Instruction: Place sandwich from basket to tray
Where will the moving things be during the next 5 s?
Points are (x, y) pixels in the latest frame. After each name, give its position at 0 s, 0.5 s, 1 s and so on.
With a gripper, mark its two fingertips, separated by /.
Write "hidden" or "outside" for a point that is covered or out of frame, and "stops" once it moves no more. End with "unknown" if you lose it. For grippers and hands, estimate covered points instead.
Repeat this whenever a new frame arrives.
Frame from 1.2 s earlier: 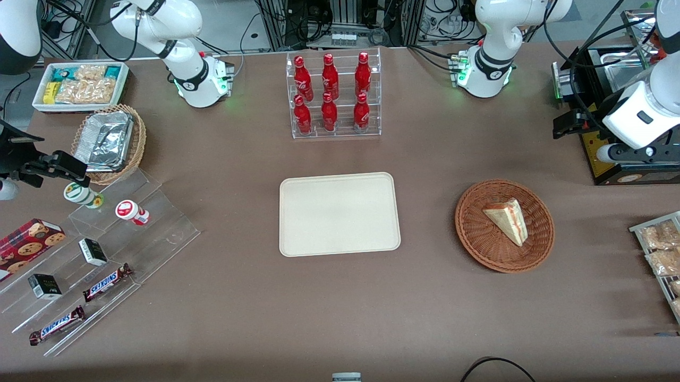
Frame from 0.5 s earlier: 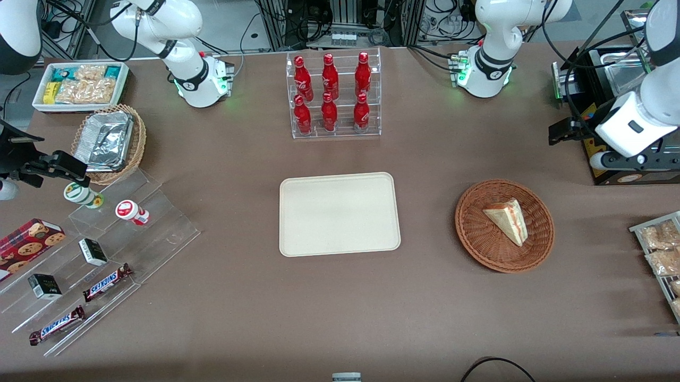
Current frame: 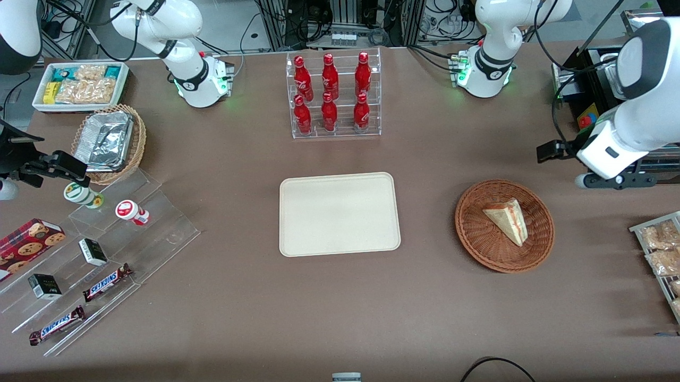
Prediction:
triangular sandwich: (509, 220) (509, 220) (509, 220) (509, 220) (509, 220) (509, 220) (509, 220) (510, 219) (500, 217) (453, 219) (396, 219)
gripper: (541, 159)/(579, 158) (528, 177)/(564, 176) (526, 193)/(558, 189) (520, 206)/(547, 194) (515, 216)/(536, 197) (501, 219)/(521, 200) (496, 219)/(516, 200) (500, 216)/(509, 207) (499, 208)/(505, 203) (452, 205)/(457, 203) (390, 202)/(395, 201)

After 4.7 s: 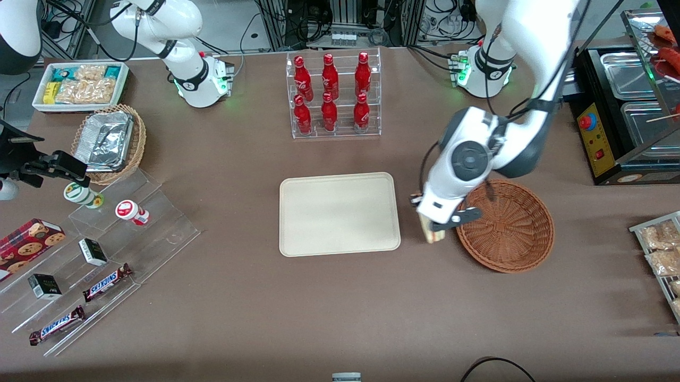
triangular sandwich: (430, 221) (375, 217) (343, 210) (343, 211) (348, 213) stops
gripper: (427, 203)/(432, 202) (370, 201)/(375, 199) (339, 194)/(343, 194) (339, 197)/(344, 196) (344, 201)/(348, 200) (338, 206)/(351, 202) (338, 210)/(367, 201) (391, 201)/(425, 193) (470, 194)/(508, 192) (520, 173)/(560, 174) (536, 138)/(578, 139)

